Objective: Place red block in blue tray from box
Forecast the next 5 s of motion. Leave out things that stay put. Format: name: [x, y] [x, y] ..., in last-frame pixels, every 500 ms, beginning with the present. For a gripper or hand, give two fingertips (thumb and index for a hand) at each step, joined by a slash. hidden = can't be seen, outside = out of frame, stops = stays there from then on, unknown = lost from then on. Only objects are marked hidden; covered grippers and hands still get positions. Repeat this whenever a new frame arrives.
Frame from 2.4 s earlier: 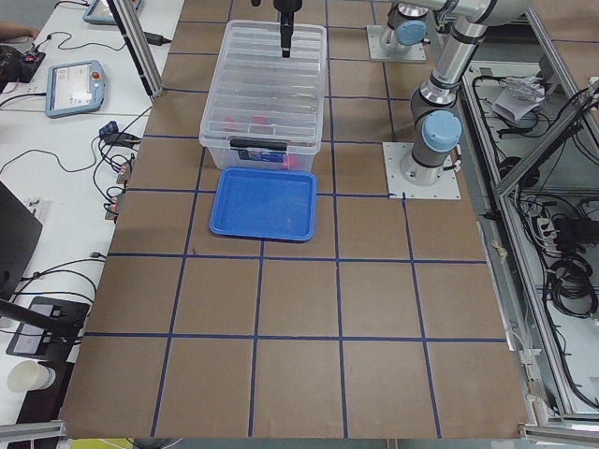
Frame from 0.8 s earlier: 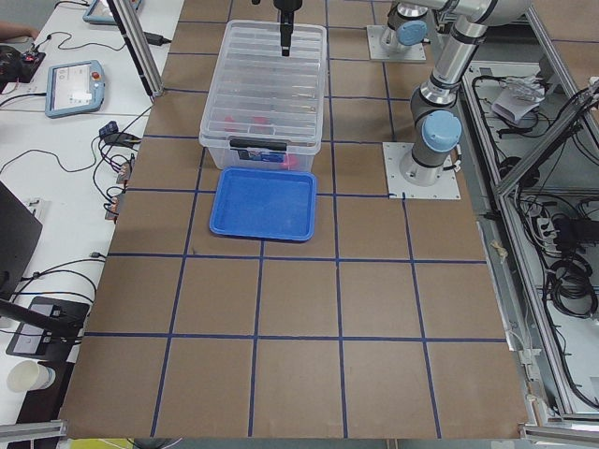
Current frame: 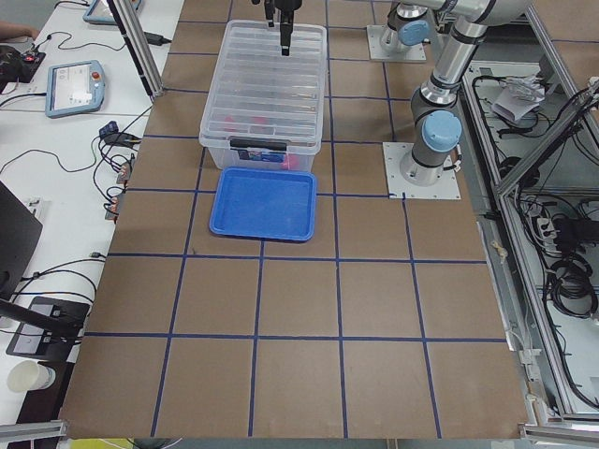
clear plastic box lid: [269, 80] [269, 75] [270, 70] [271, 65] [272, 56] [272, 52] [273, 47] stops
human hand: [33, 37]/[38, 37] [33, 37]/[38, 37] [33, 37]/[38, 37] [33, 37]/[38, 37] [33, 37]/[38, 37] [33, 37]/[38, 37] [33, 37]/[38, 37] [33, 37]/[38, 36] [33, 37]/[38, 36] [34, 34]/[40, 33] [38, 29]/[44, 25]
robot's left gripper: [285, 56]/[287, 38] [287, 55]/[289, 37] [287, 56]/[289, 37] [283, 61]/[285, 42] [270, 73]/[273, 55] [270, 81]/[272, 63] [273, 103]/[277, 86] [272, 114]/[277, 97] [266, 126]/[272, 108] [269, 137]/[273, 119] [265, 144]/[270, 126]
robot's right gripper: [271, 29]/[273, 16] [273, 30]/[274, 17] [272, 24]/[273, 10] [271, 17]/[273, 3] [271, 12]/outside [272, 6]/outside [272, 0]/outside outside outside outside outside

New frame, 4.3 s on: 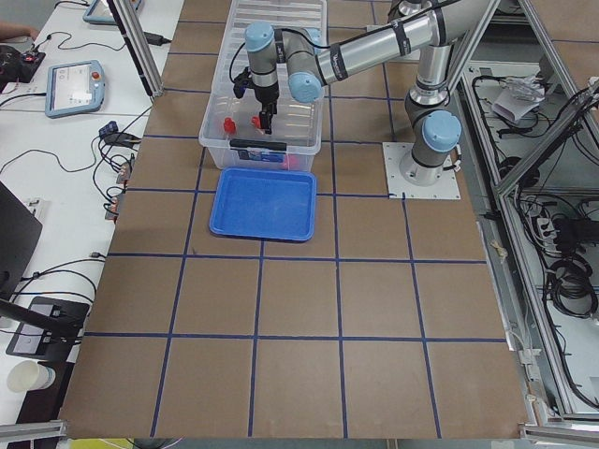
red block: hidden hidden hidden hidden hidden hidden hidden hidden hidden [255, 128] [258, 154]
human hand: [33, 37]/[38, 36] [36, 31]/[42, 28] [40, 26]/[46, 21] outside outside outside outside [19, 52]/[27, 49] [25, 44]/[32, 45] [29, 39]/[35, 42] [29, 39]/[35, 42]
robot's left gripper: [269, 133]/[274, 115] [266, 141]/[271, 123] [266, 148]/[270, 130] [267, 153]/[271, 135] [266, 156]/[271, 138] [267, 156]/[270, 143] [268, 155]/[270, 146] [266, 152]/[268, 145] [259, 137]/[260, 130] [259, 115]/[261, 109] [262, 151]/[265, 143]

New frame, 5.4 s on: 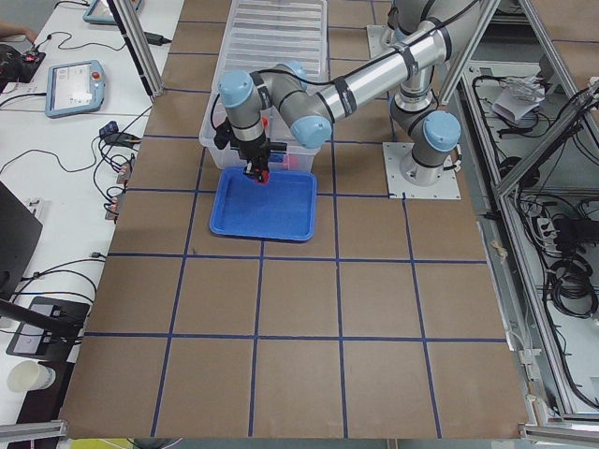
clear plastic box lid: [274, 42] [274, 42] [274, 42] [274, 42] [274, 42] [274, 43] [273, 44] [272, 55] [270, 67] [269, 76] [269, 78]
red block: [261, 176] [265, 199] [266, 206] stops
robot's left gripper: [262, 186]/[266, 178] [265, 206]/[269, 198] [261, 202]/[269, 184] [260, 159]/[270, 138] [273, 94]/[278, 75] [284, 69]/[286, 52] [283, 65]/[284, 47] stops
robot's right gripper: outside outside outside outside outside outside [291, 0]/outside [287, 9]/outside [288, 19]/[287, 6] [285, 26]/[284, 12] [280, 20]/[279, 5]

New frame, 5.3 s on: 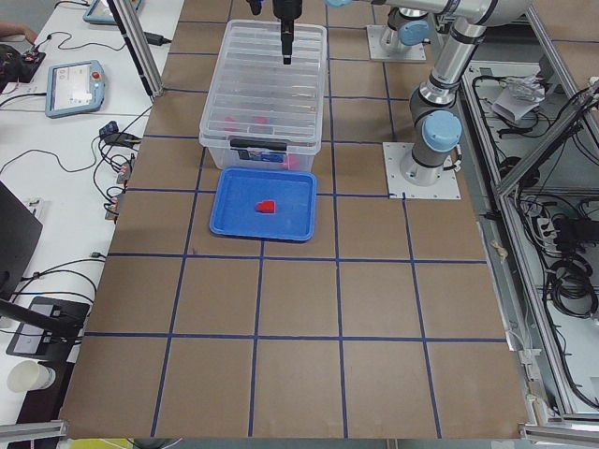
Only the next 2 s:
robot's right gripper: [277, 7]/outside outside outside outside outside

